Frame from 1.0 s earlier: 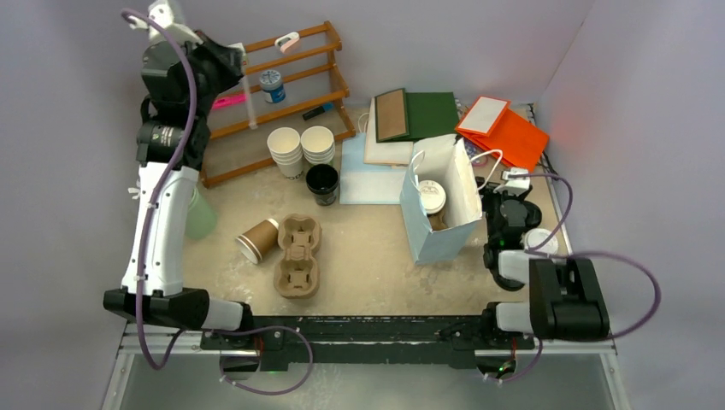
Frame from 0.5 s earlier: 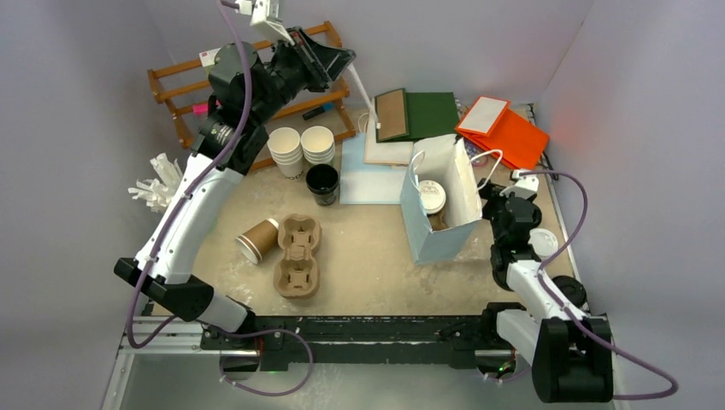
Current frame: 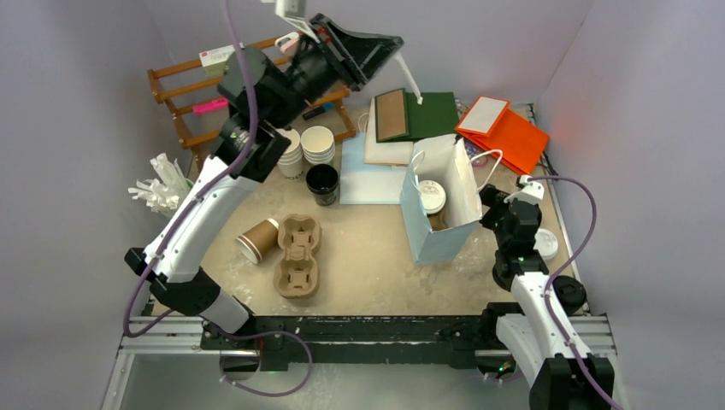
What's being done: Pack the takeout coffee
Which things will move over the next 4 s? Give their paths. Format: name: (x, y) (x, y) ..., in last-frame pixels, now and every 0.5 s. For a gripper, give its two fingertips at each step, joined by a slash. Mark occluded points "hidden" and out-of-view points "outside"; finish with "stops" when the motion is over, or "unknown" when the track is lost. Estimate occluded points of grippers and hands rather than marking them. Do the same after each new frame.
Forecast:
white wrapped straw: (408, 74) (456, 136) (434, 170) (440, 198) (434, 215) stops
robot's left gripper: (399, 36)/(400, 37) (452, 93)/(453, 93) (437, 143)/(438, 143) (441, 121)/(466, 135) (328, 90)/(366, 98) (248, 140)/(283, 139) (236, 171)/(268, 168) (239, 185)/(270, 184) (241, 191)/(271, 191)
robot's right gripper: (471, 197)/(499, 207) (470, 200)/(498, 210) (469, 195)/(498, 204) (467, 192)/(497, 200) (467, 190)/(497, 196) (465, 190)/(494, 195) (464, 187)/(494, 190) stops

